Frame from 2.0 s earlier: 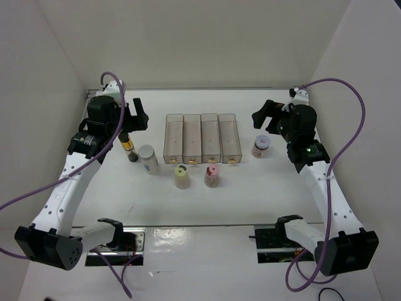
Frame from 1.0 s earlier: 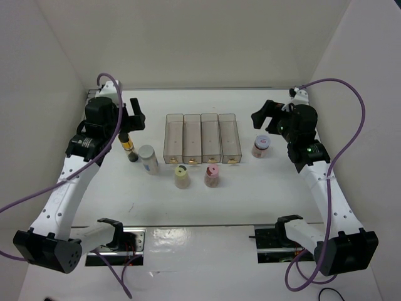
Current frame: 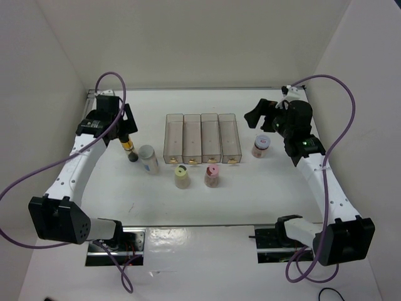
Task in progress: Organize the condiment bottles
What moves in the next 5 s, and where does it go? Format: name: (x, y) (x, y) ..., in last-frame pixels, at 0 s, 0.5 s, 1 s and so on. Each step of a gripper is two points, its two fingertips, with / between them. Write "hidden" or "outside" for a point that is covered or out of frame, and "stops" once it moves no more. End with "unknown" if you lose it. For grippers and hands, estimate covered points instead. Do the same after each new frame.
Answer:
slim gold bottle with black cap: (128, 147) (128, 147) (128, 147) (128, 147) (128, 138) (127, 117) (150, 108) (167, 110) (169, 112) (171, 117) (171, 120)
robot's left gripper: (110, 135)/(132, 128) (112, 140)/(134, 133) (115, 139)/(132, 134) (116, 141)/(133, 136) (120, 141)/(130, 138) (118, 115)/(129, 112) (141, 102)/(152, 101) (160, 100)/(170, 101) (164, 104)/(174, 105) (165, 109)/(175, 111) (166, 113)/(176, 114)
robot's right gripper: (246, 115)/(264, 117) (245, 114)/(264, 116) (245, 114)/(264, 117) (246, 114)/(264, 117) (246, 114)/(264, 117) (245, 115)/(264, 118) (247, 114)/(266, 118) (248, 114)/(267, 119) (247, 119)/(265, 124) stops

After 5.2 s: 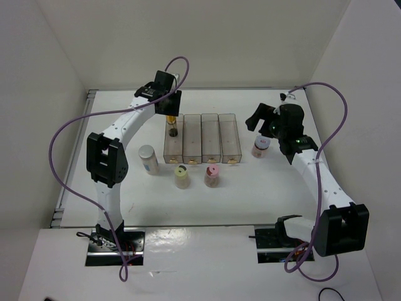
tall white shaker with silver lid: (148, 159) (148, 159) (148, 159) (148, 159) (148, 159) (148, 159) (148, 159) (147, 148) (158, 133) (179, 123) (190, 120)
robot's left gripper: (165, 113)/(177, 115) (163, 111)/(182, 113) (134, 92)/(158, 91) (128, 145)/(150, 143) (136, 148)/(157, 147) (136, 151)/(157, 150) (138, 154)/(155, 153) (138, 149)/(153, 150) (144, 119)/(160, 121) (173, 113)/(187, 116) (184, 110)/(198, 113)
robot's right gripper: (247, 121)/(265, 126) (246, 122)/(265, 127) (245, 114)/(263, 119) (236, 116)/(254, 118) (236, 117)/(254, 119) (235, 117)/(254, 120) (235, 117)/(254, 120) (236, 117)/(254, 120) (238, 117)/(257, 120) (242, 119)/(261, 122) (241, 121)/(261, 122)

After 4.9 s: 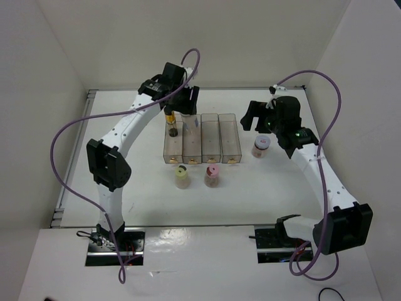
spice jar with pink lid: (212, 176) (212, 176) (212, 176) (212, 176) (212, 176) (212, 176) (211, 175) (212, 169) (219, 137) (221, 120) (214, 113)
robot's left gripper: (183, 110)/(196, 113) (185, 113)/(198, 117) (186, 115)/(199, 118) (187, 114)/(200, 117) (187, 109)/(205, 114) (167, 68)/(191, 71) (137, 72)/(164, 73) (111, 95)/(138, 93) (107, 138)/(131, 132) (115, 153)/(137, 145) (119, 152)/(140, 145)
robot's right gripper: (242, 121)/(261, 122) (240, 122)/(260, 122) (227, 137)/(246, 131) (211, 155)/(228, 144) (205, 165)/(221, 153) (203, 172)/(219, 160) (208, 173)/(216, 166) (204, 166)/(214, 160) (205, 123)/(217, 117) (216, 116)/(227, 112) (208, 113)/(219, 109)

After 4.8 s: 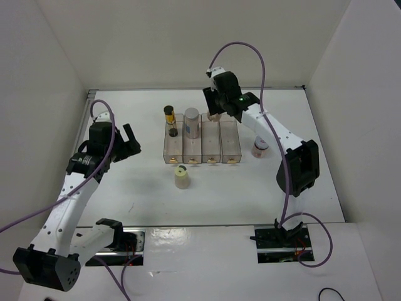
spice jar with pink lid: (215, 110) (212, 118) (211, 121) (211, 125) (211, 126) (211, 126) (211, 126) (211, 126) (211, 126) (211, 126) hidden
spice jar with yellow lid: (182, 177) (182, 177) (182, 177) (182, 177) (182, 177) (182, 177) (182, 177) (182, 177) (182, 177) (181, 176) (194, 152)
robot's right gripper: (211, 108)/(222, 104) (207, 117)/(217, 113) (206, 119)/(216, 115) (206, 123)/(215, 119) (204, 125)/(218, 119) (206, 115)/(223, 108) (176, 175)/(190, 158) (175, 178)/(190, 163) (173, 179)/(186, 166) (176, 177)/(184, 168) (184, 148)/(194, 141)

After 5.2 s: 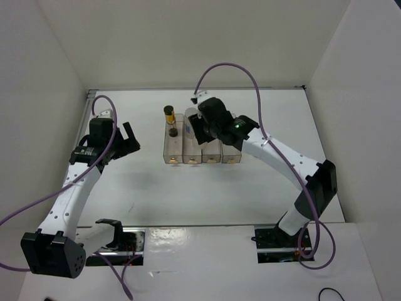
spice jar with yellow lid: (202, 137) (210, 135) (211, 135) (211, 140) stops
robot's right gripper: (196, 136)/(208, 130) (205, 137)/(217, 132) (207, 133)/(219, 129) (205, 137)/(216, 134) (204, 140)/(218, 136) (203, 137)/(222, 132) (244, 111)/(266, 116) (252, 134)/(272, 139) (254, 144)/(274, 149) (254, 143)/(271, 149) (256, 143)/(270, 147)

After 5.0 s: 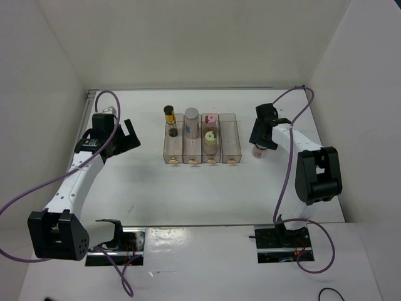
short jar with white lid: (261, 146) (259, 144) (252, 123) (236, 126) (230, 132) (230, 138) (230, 141) stops
robot's right gripper: (256, 143)/(270, 147) (255, 141)/(269, 145) (247, 121)/(262, 123) (226, 125)/(241, 125) (225, 130)/(240, 129) (225, 137)/(239, 136) (223, 138)/(237, 138) stops

